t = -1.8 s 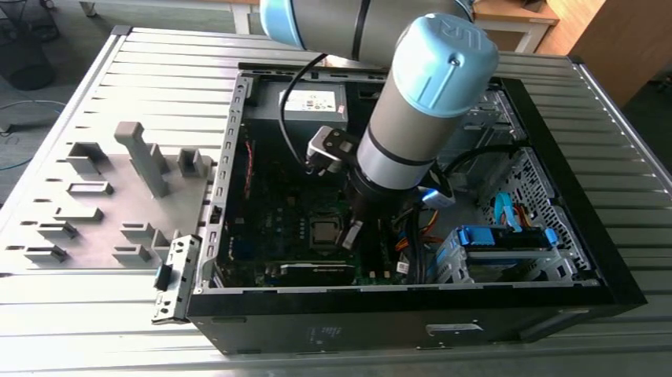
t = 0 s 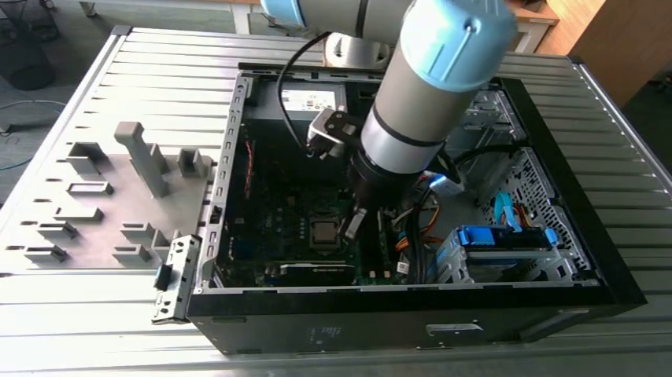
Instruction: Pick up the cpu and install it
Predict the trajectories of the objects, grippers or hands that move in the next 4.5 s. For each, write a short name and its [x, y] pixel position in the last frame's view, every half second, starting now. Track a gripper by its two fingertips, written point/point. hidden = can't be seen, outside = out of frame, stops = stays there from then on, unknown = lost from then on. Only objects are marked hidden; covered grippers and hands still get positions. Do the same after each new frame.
gripper: [354, 235]/[354, 235] [356, 227]/[356, 227] [357, 222]/[357, 222] [350, 221]/[350, 221] [338, 219]/[338, 220] [334, 218]/[334, 218] [335, 213]/[334, 213] [334, 207]/[334, 207] stops

